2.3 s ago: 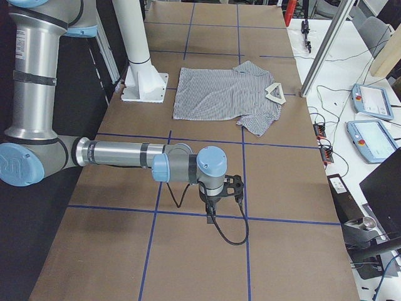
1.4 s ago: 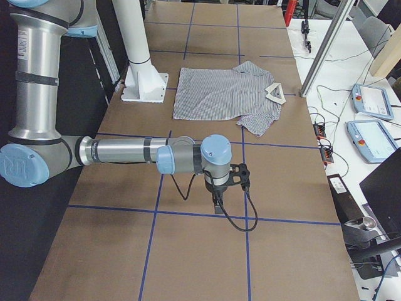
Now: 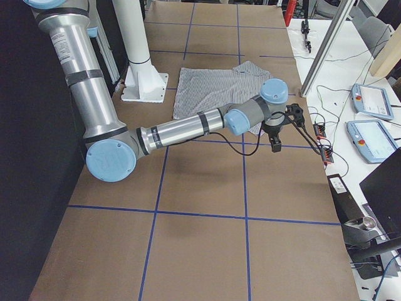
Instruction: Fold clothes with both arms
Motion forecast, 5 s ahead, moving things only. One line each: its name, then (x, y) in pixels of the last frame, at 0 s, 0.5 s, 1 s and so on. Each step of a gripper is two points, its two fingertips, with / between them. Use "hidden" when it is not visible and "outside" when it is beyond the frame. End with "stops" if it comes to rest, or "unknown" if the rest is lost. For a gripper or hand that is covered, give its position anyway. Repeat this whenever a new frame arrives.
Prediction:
robot's right gripper: (269, 131)/(274, 149) (272, 123)/(275, 138) (266, 123)/(268, 135) (262, 126)/(264, 136) (261, 128)/(262, 136) (261, 128)/(263, 135) (260, 131)/(262, 138) (260, 132)/(262, 138) (262, 131)/(262, 132) (259, 110)/(259, 110) (258, 93)/(258, 93)

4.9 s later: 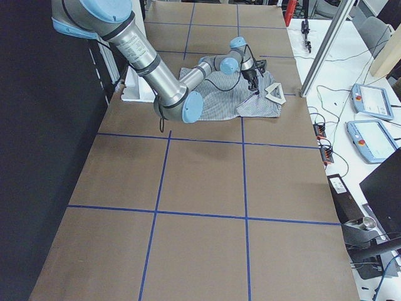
robot's left gripper: (261, 0)/(255, 6) (261, 0)/(255, 6) (261, 2)/(255, 8) (257, 22)/(251, 27) (252, 43)/(251, 47) (250, 55)/(250, 59) (251, 60)/(251, 63) (249, 62)/(250, 65) (249, 63)/(249, 65) (251, 64)/(251, 64) (253, 67)/(253, 67)
robot's right gripper: (257, 95)/(257, 95) (257, 91)/(257, 91) (262, 85)/(261, 90) (274, 91)/(275, 101) (280, 115)/(286, 129) (278, 121)/(284, 135) (277, 122)/(283, 137) stops

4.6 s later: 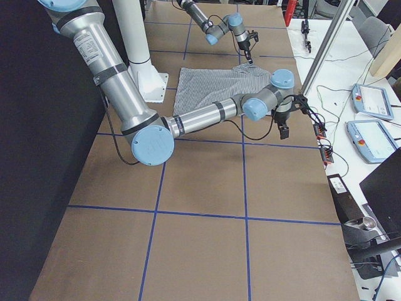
robot's left gripper: (251, 64)/(251, 64) (253, 69)/(253, 69) (251, 78)/(251, 79) (250, 76)/(250, 80) (243, 66)/(241, 73) (222, 60)/(219, 65) (199, 60)/(197, 64) (188, 65)/(187, 68) (185, 66)/(185, 70) stops
robot's right gripper: (277, 123)/(282, 138) (277, 123)/(282, 138) (277, 123)/(282, 138) (270, 117)/(275, 132) (242, 99)/(242, 114) (203, 99)/(200, 112) (186, 99)/(182, 109) stops

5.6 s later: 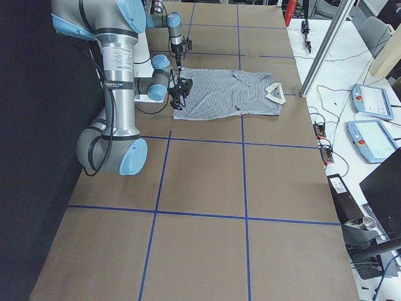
robot's left gripper: (180, 69)/(180, 72) (182, 69)/(182, 71) (183, 69)/(183, 71) (183, 69)/(183, 71) (183, 70)/(183, 70) (185, 69)/(185, 69) (188, 68)/(188, 68) stops
robot's right gripper: (185, 99)/(181, 110) (185, 98)/(181, 109) (185, 98)/(181, 109) (185, 98)/(181, 109) (186, 99)/(181, 110) (186, 106)/(182, 117) (185, 112)/(181, 121) (180, 113)/(178, 120) (177, 113)/(175, 119) stops

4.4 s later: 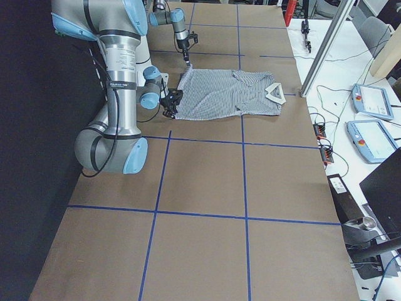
striped polo shirt: (226, 94) (226, 94) (225, 92) (224, 89) (225, 89) (228, 90) (231, 91) (233, 92) stops
robot's left gripper: (189, 67)/(189, 67) (189, 66)/(189, 66) (189, 66)/(189, 66) (187, 62)/(187, 62) (177, 39)/(177, 39) (192, 39)/(192, 39) (221, 44)/(220, 44) (241, 49)/(241, 49) (249, 60)/(249, 60) (248, 62)/(248, 63) (246, 55)/(243, 61)
robot's right gripper: (177, 113)/(174, 119) (176, 115)/(174, 120) (176, 115)/(176, 116) (176, 107)/(176, 107) (171, 84)/(170, 84) (183, 74)/(183, 74) (220, 78)/(220, 78) (249, 92)/(248, 92) (257, 106)/(257, 106) (257, 109)/(256, 111) (261, 108)/(260, 119)

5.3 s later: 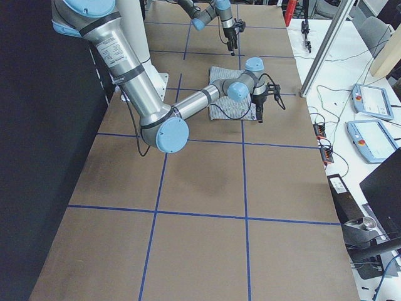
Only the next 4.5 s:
striped polo shirt: (235, 94) (235, 94) (235, 94) (235, 94) (235, 94) (238, 88) (243, 83) (251, 77) stops
robot's left gripper: (237, 51)/(234, 57) (218, 65)/(217, 68) (214, 68)/(214, 71) (214, 69)/(213, 71) (214, 69)/(214, 69) (231, 61)/(231, 61) (258, 56)/(258, 56) (271, 54)/(271, 54) (272, 45)/(269, 52) (271, 43)/(268, 51)
robot's right gripper: (261, 110)/(261, 122) (262, 110)/(261, 122) (262, 110)/(261, 122) (262, 111)/(261, 123) (262, 111)/(261, 123) (262, 111)/(261, 123) (262, 111)/(261, 123) (262, 110)/(261, 122) (263, 96)/(259, 107) (263, 87)/(259, 95)

